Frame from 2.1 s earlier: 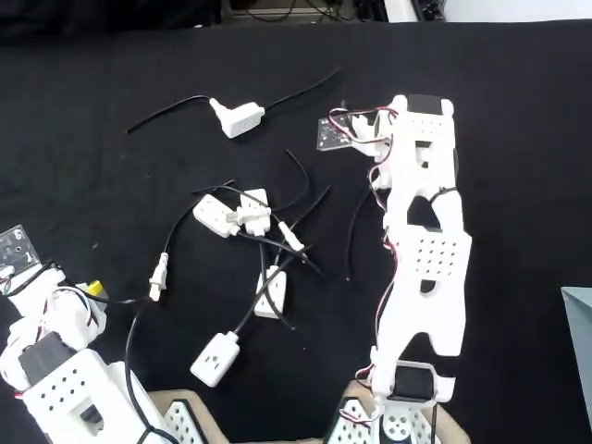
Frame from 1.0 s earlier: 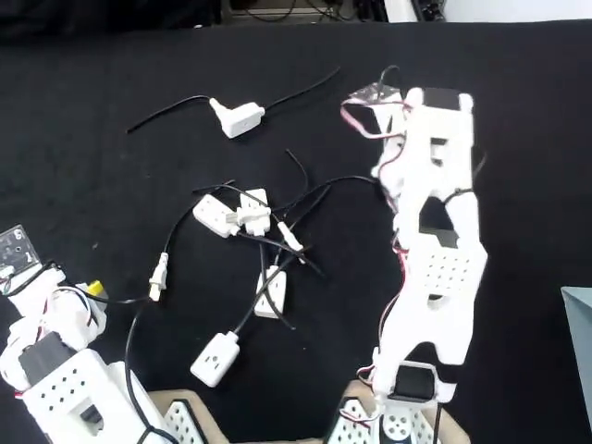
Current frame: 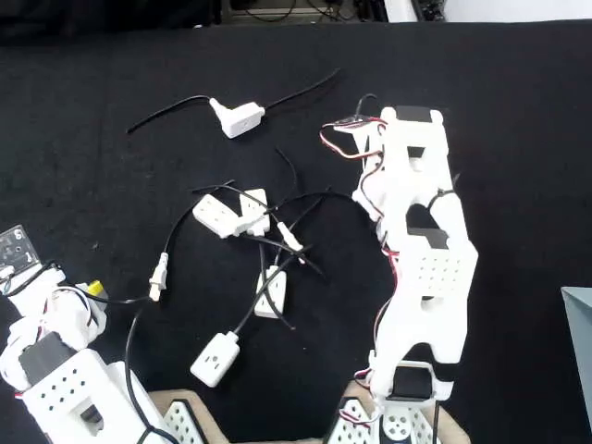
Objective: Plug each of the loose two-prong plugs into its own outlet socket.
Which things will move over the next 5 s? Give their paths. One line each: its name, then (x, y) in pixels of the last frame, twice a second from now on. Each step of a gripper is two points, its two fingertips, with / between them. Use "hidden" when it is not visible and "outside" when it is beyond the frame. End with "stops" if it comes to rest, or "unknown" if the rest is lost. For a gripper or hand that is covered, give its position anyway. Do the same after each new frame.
white two-prong plug with black cord: (382, 231) (381, 239) (386, 228) (385, 207) (372, 190) (316, 197) (270, 230) (261, 245) (272, 243) (300, 227) (327, 212)
left gripper: (97, 283)/(91, 285) (97, 283)/(91, 285) (97, 283)/(91, 285) (102, 255)/(94, 258) (134, 223)/(123, 228) (202, 194)/(157, 198) (243, 206)/(192, 200) (253, 223)/(210, 208) (247, 240)/(212, 224) (224, 259)/(195, 253) (209, 276)/(183, 276)
right gripper: (376, 232)/(390, 228) (376, 240)/(389, 238) (380, 229)/(394, 227) (381, 213)/(395, 208) (364, 198)/(381, 191) (304, 200)/(326, 196) (263, 241)/(281, 232) (256, 253)/(272, 242) (266, 247)/(282, 238) (292, 229)/(309, 224) (315, 212)/(335, 211)

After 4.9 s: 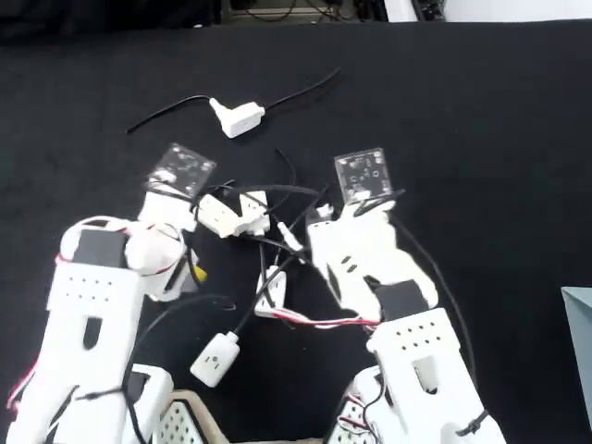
white two-prong plug with black cord: (325, 213) (330, 211) (330, 211) (330, 211) (330, 211) (330, 211) (330, 211) (330, 211) (328, 212) (289, 222) (250, 232)
white outlet socket with black cord: (216, 216) (216, 216) (217, 218) (227, 217) (230, 230) (227, 247) (223, 251) (221, 252) (219, 253) (216, 252) (213, 251)
white two-prong plug with black cord: (248, 221) (248, 221) (249, 222) (253, 226) (257, 232) (261, 236) (261, 236) (261, 236) (261, 236) hidden hidden
white outlet socket with black cord: (255, 212) (255, 212) (255, 212) (265, 199) (271, 187) (273, 180) stops
left gripper: (204, 276)/(181, 277) (212, 245)/(188, 232) (218, 234)/(206, 206) (222, 233)/(224, 202) (225, 248)/(224, 218) (227, 266)/(217, 236) (223, 267)/(212, 239) (218, 269)/(208, 244) (212, 271)/(202, 251) (174, 278)/(165, 265) (135, 284)/(127, 278)
right gripper: (314, 213)/(333, 212) (318, 211)/(339, 210) (318, 211)/(339, 210) (318, 211)/(339, 210) (318, 211)/(339, 210) (318, 211)/(339, 210) (318, 211)/(339, 210) (318, 211)/(339, 210) (316, 212)/(336, 211) (278, 225)/(296, 219) (240, 238)/(257, 228)

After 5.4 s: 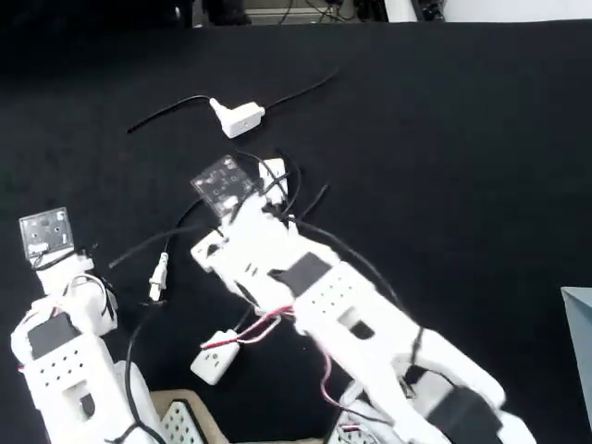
white two-prong plug with black cord: (222, 240) (205, 235) (198, 234) (194, 236) (195, 238) (199, 241) (203, 243) hidden hidden (216, 179) (238, 124)
right gripper: (213, 248)/(228, 234) (199, 242)/(212, 228) (192, 242)/(205, 228) (188, 243)/(201, 230) (189, 246)/(202, 232) (194, 249)/(207, 235) (197, 252)/(210, 238) (198, 256)/(211, 242) (193, 241)/(207, 228) (206, 185)/(223, 174) (226, 129)/(246, 120)

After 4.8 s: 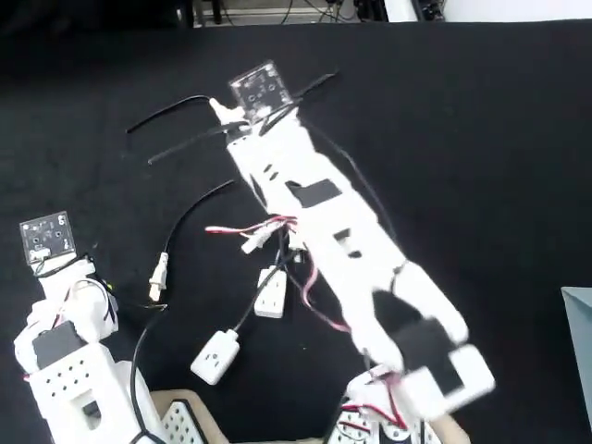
white two-prong plug with black cord: (244, 128) (229, 118) (180, 105) (179, 116) stops
right gripper: (232, 132)/(252, 124) (217, 123)/(237, 114) (178, 112)/(192, 102) (178, 122)/(197, 110) (190, 134)/(217, 120) (234, 177)/(260, 163) (278, 220)/(302, 207) (262, 213)/(289, 205) (253, 227)/(280, 217) (265, 234)/(283, 228) (268, 235)/(282, 237)

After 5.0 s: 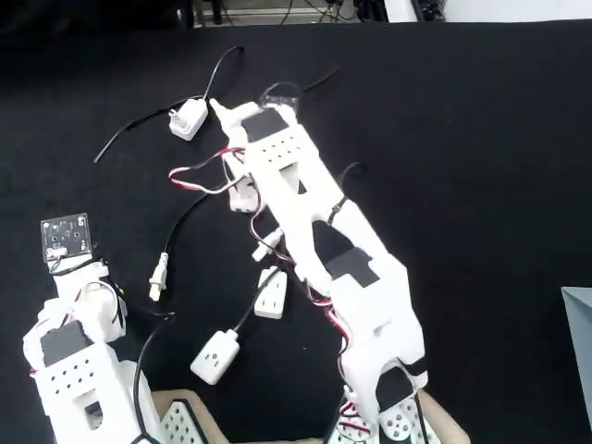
white two-prong plug with black cord: (267, 245) (267, 245) (265, 232) (339, 251) (386, 264) (386, 265) (385, 266) (384, 267) (384, 264) (369, 253) (330, 237)
left gripper: (117, 290)/(110, 290) (117, 290)/(110, 290) (117, 290)/(110, 290) (117, 290)/(110, 290) (117, 290)/(110, 290) (117, 290)/(110, 290) (117, 290)/(110, 290) (117, 290)/(110, 290) (117, 290)/(110, 290) (122, 278)/(115, 278) (135, 247)/(127, 247)
right gripper: (268, 235)/(282, 237) (266, 235)/(280, 239) (261, 219)/(275, 221) (333, 242)/(348, 241) (378, 259)/(393, 256) (379, 261)/(393, 258) (377, 264)/(392, 261) (376, 270)/(392, 267) (376, 270)/(392, 266) (361, 260)/(378, 255) (321, 250)/(341, 242)

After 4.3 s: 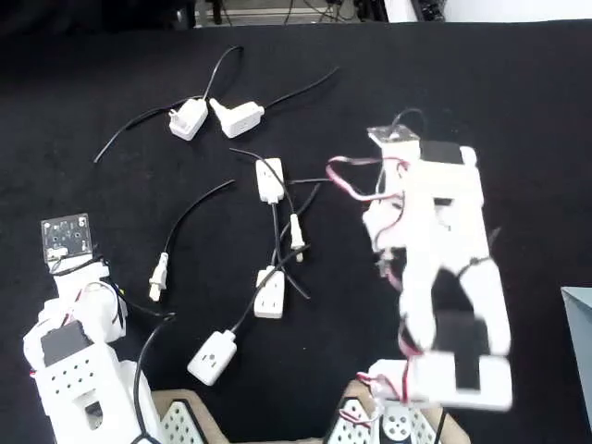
white two-prong plug with black cord: (385, 260) (346, 243) (307, 227) (246, 248) (225, 271) (229, 283) (230, 286) (230, 286) (232, 288) (263, 265) (294, 241)
left gripper: (117, 290)/(110, 290) (130, 259)/(122, 260) (143, 228)/(134, 229) (192, 221)/(176, 222) (211, 232)/(185, 224) (219, 249)/(196, 231) (224, 254)/(202, 232) (224, 254)/(202, 232) (225, 259)/(205, 239) (213, 250)/(189, 235) (200, 241)/(173, 232)
right gripper: (377, 265)/(393, 261) (337, 254)/(356, 247) (297, 244)/(319, 234) (241, 267)/(260, 253) (221, 288)/(238, 272) (223, 297)/(239, 281) (224, 299)/(240, 283) (224, 299)/(240, 283) (225, 300)/(240, 284) (254, 276)/(272, 262) (283, 253)/(304, 239)

